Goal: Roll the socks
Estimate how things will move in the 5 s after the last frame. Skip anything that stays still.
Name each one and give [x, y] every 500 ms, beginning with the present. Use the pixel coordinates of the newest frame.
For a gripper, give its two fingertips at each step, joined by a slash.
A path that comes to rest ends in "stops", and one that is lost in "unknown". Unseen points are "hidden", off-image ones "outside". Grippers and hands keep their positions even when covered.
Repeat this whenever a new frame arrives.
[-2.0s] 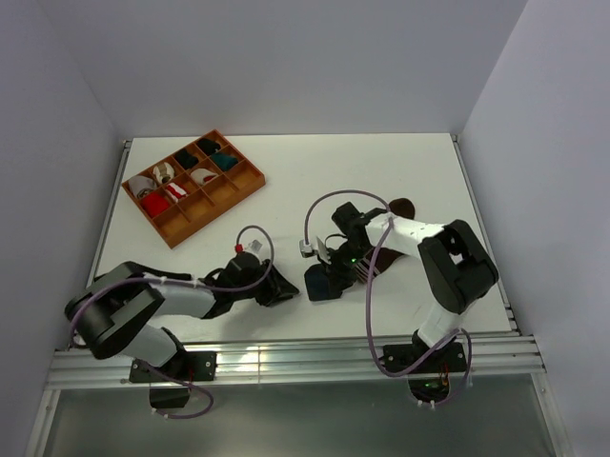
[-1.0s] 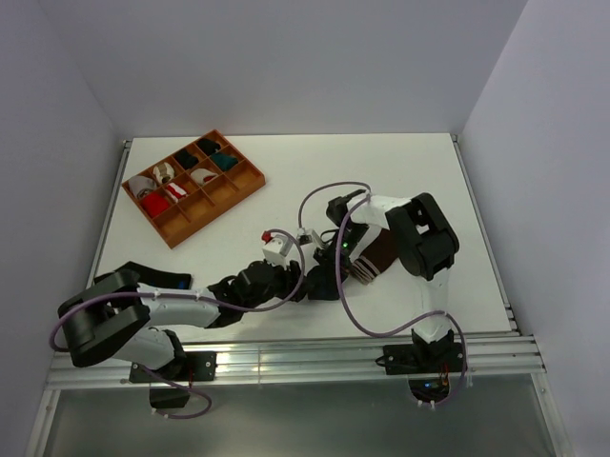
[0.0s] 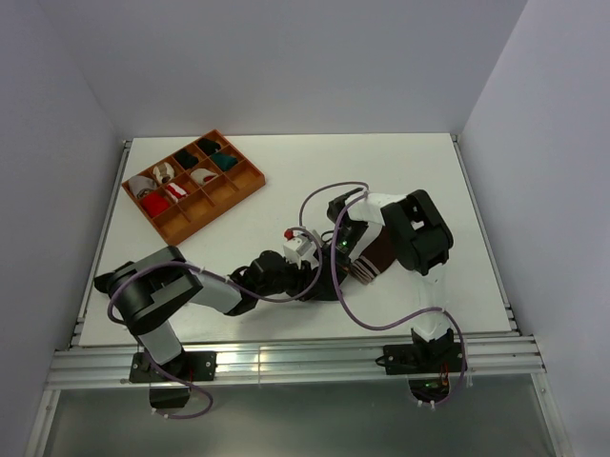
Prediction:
robot's left gripper: [320, 285]/[324, 288] [323, 286]/[323, 286] [322, 284]/[322, 284] [324, 283]/[324, 283] [324, 285]/[324, 285] [324, 289]/[325, 288] [309, 286]/[317, 283] [292, 283]/[302, 281] [297, 282]/[309, 283] [305, 279]/[315, 280] [312, 278]/[314, 278]
robot's right gripper: [330, 294]/[330, 292] [333, 287]/[335, 279] [348, 279]/[351, 264] [348, 298]/[348, 278] [336, 301]/[333, 281] [332, 296]/[332, 288] [327, 294]/[326, 287] stops

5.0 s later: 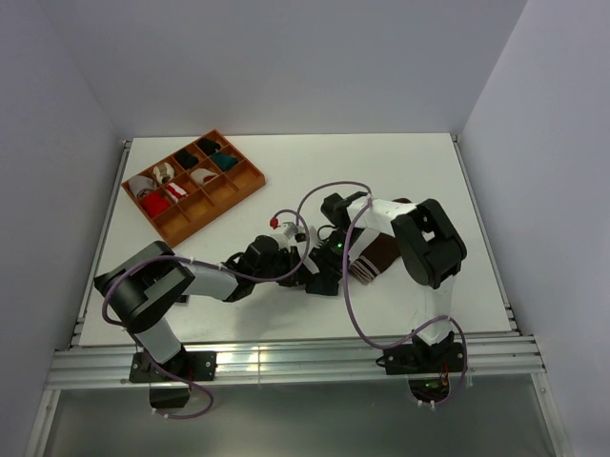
dark navy sock: [322, 282] [325, 281] [325, 280] [326, 281] [321, 277] [314, 272] [314, 275] [317, 277] [317, 278] [316, 276] [299, 242]
robot's left gripper: [312, 278]/[314, 278] [316, 276]/[317, 276] [316, 276]/[317, 276] [304, 275]/[315, 274] [293, 289]/[305, 281] [301, 284]/[310, 272] [300, 280]/[306, 267] [306, 276]/[310, 267] [311, 274]/[314, 268] [308, 272]/[311, 266] [291, 242]/[294, 237]
robot's right gripper: [326, 291]/[328, 288] [328, 293]/[334, 284] [328, 292]/[334, 284] [330, 288]/[332, 287] [316, 281]/[319, 280] [311, 278]/[314, 278] [312, 280]/[314, 279] [315, 282]/[317, 281] [319, 284]/[321, 282] [327, 275]/[334, 267] [349, 246]/[359, 236]

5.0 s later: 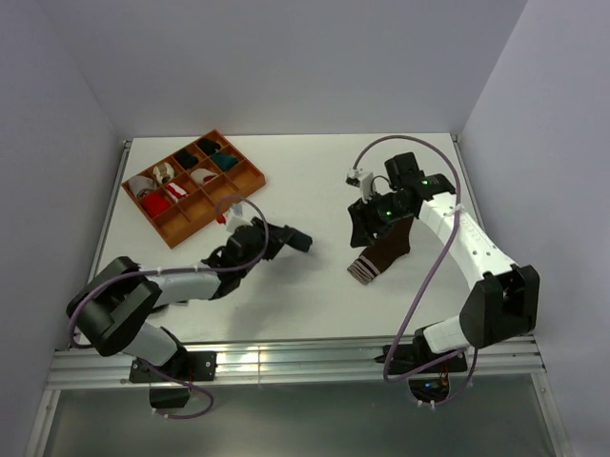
dark navy sock: [297, 239] [251, 148] [244, 162] [246, 167] [246, 170] [246, 174] [245, 176] stops
robot's left gripper: [288, 234]/[292, 230] [242, 146]/[245, 141] [238, 161]/[241, 156] [239, 166]/[242, 162] [240, 169]/[243, 164] [240, 176]/[243, 171] [239, 180]/[243, 176] [238, 181]/[243, 176] [233, 183]/[242, 174] [229, 174]/[239, 164] [255, 167]/[269, 160]
robot's right gripper: [351, 245]/[361, 235] [369, 236]/[381, 225] [378, 236]/[390, 225] [378, 239]/[390, 228] [379, 240]/[391, 229] [381, 243]/[393, 232] [381, 245]/[393, 234] [381, 246]/[393, 235] [381, 248]/[392, 237] [381, 248]/[392, 237] [381, 243]/[395, 233]

